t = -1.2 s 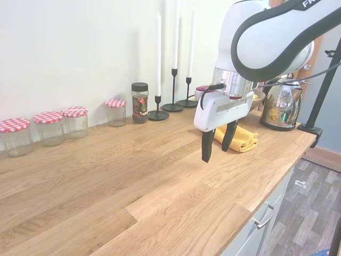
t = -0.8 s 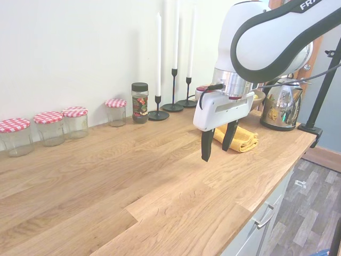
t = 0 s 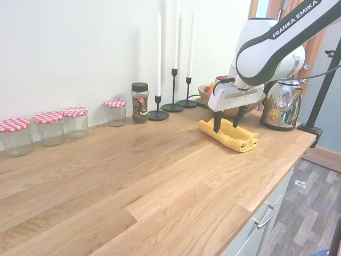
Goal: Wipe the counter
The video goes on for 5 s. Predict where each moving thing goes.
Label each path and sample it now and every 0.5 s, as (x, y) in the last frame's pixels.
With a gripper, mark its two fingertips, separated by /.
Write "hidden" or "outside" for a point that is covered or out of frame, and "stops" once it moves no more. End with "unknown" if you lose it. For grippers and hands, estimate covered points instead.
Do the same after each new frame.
yellow folded towel: (229, 134) (229, 134) (229, 134) (229, 134) (228, 135) (228, 135) (223, 136) (200, 149) (173, 165) (157, 185) (158, 184)
robot gripper: (216, 132)/(234, 127) (219, 133)/(238, 128) (223, 134)/(241, 129) (222, 134)/(240, 129) (222, 134)/(236, 129) (224, 135)/(233, 131) (220, 136)/(228, 132) (197, 147)/(205, 142) (168, 162)/(178, 155) (152, 181)/(162, 173) (153, 180)/(162, 172)

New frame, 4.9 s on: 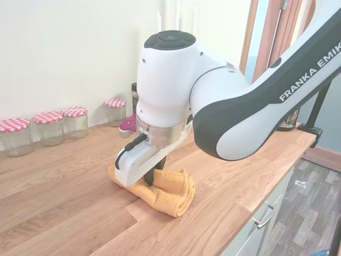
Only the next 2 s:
yellow folded towel: (154, 189) (174, 163) (206, 143) (228, 135) (235, 133)
robot gripper: (149, 185)/(158, 177) (170, 160)/(178, 154) (202, 142)/(210, 137) (225, 135)/(233, 131) (233, 133)/(240, 130)

